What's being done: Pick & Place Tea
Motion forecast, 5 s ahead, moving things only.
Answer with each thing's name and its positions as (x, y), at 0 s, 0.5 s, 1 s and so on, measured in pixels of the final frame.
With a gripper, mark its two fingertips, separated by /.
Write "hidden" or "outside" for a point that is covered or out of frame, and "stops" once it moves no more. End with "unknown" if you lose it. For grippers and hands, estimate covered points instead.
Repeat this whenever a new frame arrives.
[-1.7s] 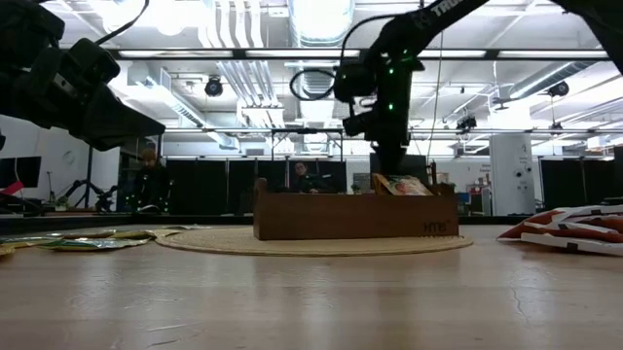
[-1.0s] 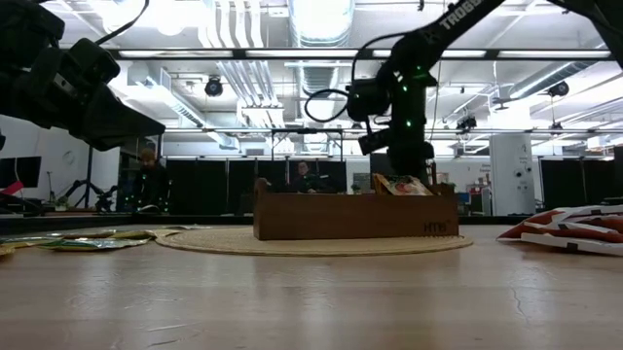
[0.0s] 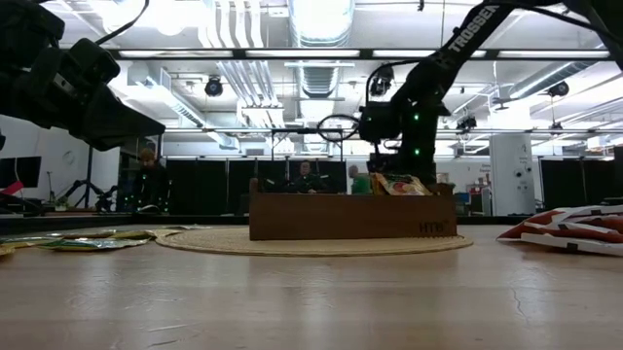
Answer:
yellow-orange tea packet: hidden hidden (381, 116) (399, 136) (415, 185) (409, 187) (401, 181) (400, 185) (397, 189) stops
robot's right gripper: (408, 228)/(408, 228) (398, 184)/(398, 184) (378, 99)/(378, 99) (396, 116)/(396, 116) (414, 165)/(414, 165) (410, 170)/(410, 170) (394, 157)/(394, 159) (402, 160)/(401, 166) (407, 162)/(411, 164) (397, 128)/(402, 131) (390, 147)/(401, 145)

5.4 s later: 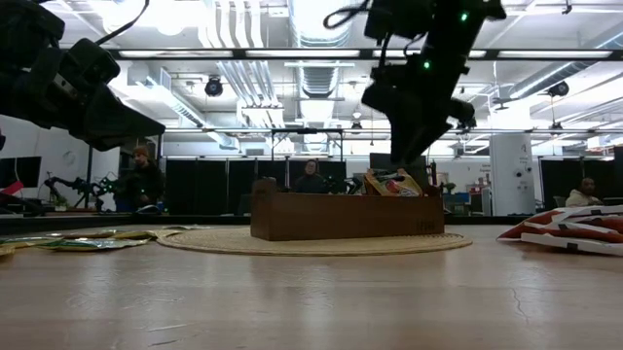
yellow-orange tea packet: (395, 193) (395, 194) (394, 194) (394, 204) (385, 199) stops
wooden tea box: (348, 214) (345, 214) (343, 214) (343, 214) (336, 214) stops
robot's right gripper: (395, 163)/(406, 162) (412, 191)/(422, 189) (395, 174)/(405, 174) (400, 214)/(408, 211) (379, 185)/(387, 186) (374, 175)/(381, 176) (396, 180)/(402, 181) (412, 174)/(419, 173) (412, 184)/(418, 183) (412, 194)/(419, 193) (412, 195)/(419, 195)

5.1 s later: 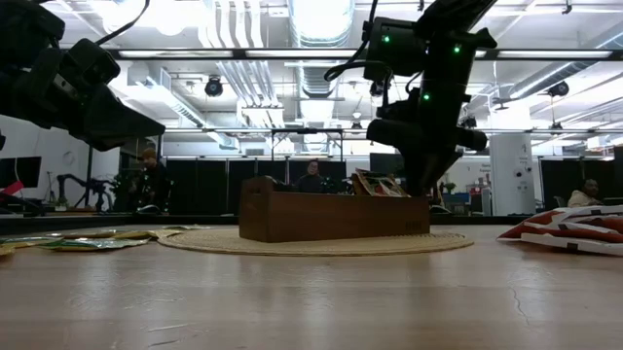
yellow-orange tea packet: (383, 196) (381, 196) (396, 196) (406, 196) (405, 196) (401, 196) (397, 196) stops
wooden tea box: (334, 214) (330, 212) (345, 212) (353, 211) (351, 211) (347, 212) stops
robot's right gripper: (414, 197)/(419, 196) (413, 195)/(415, 195) (440, 197)/(443, 197) (445, 196)/(448, 197) (444, 196)/(447, 196) (436, 194)/(445, 194) (424, 182)/(435, 183) (389, 142)/(395, 144) (315, 131)/(318, 134) (277, 211)/(276, 212) (292, 247)/(292, 247)

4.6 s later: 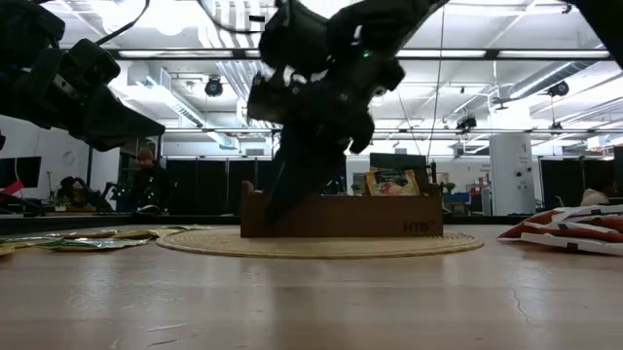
yellow-orange tea packet: (394, 196) (396, 196) (399, 196) (404, 196) stops
wooden tea box: (342, 214) (345, 214) (349, 214) (356, 214) (363, 214) stops
round woven placemat: (320, 242) (324, 242) (329, 241) (337, 239) (345, 238) stops
robot's right gripper: (270, 219)/(269, 220) (293, 247)/(293, 247) (302, 247)/(302, 247) (306, 248)/(306, 248) (308, 246)/(308, 246) (318, 243)/(318, 243) (294, 221)/(294, 221) (327, 211)/(327, 211) (359, 195)/(359, 195) (466, 128)/(466, 128) (497, 62)/(497, 62)

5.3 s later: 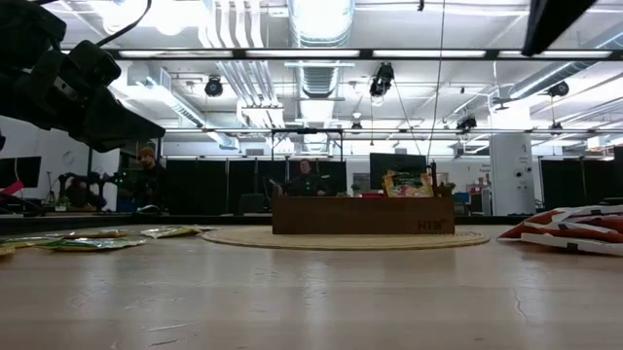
orange tea packet with white edges: (569, 217) (569, 217) (569, 217) (569, 217) (559, 220) (539, 210) (505, 157) (459, 129) (424, 121) (394, 124) (375, 143)
robot's right gripper: (530, 56)/(530, 56) (574, 121)/(574, 121) (614, 169)/(600, 153) (603, 203)/(587, 176) (580, 235)/(569, 213) (558, 219)/(557, 218) (517, 153)/(517, 153) (474, 125)/(474, 125) (422, 113)/(422, 113) (408, 121)/(408, 121) (373, 137)/(373, 137)

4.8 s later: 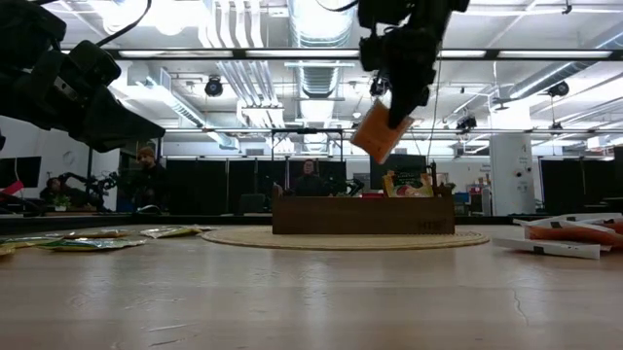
orange tea packet with white edges: (382, 132) (368, 155) (365, 168) (365, 177) (364, 184) (363, 184) (362, 184) (359, 191) (357, 197) stops
robot's right gripper: (392, 129)/(392, 129) (378, 150)/(378, 150) (377, 165)/(377, 165) (379, 181)/(379, 181) (376, 179)/(376, 179) (375, 179)/(375, 179) (374, 180)/(374, 180) (374, 179)/(372, 180) (367, 178)/(366, 179) (379, 160)/(380, 161) (378, 146)/(382, 148)

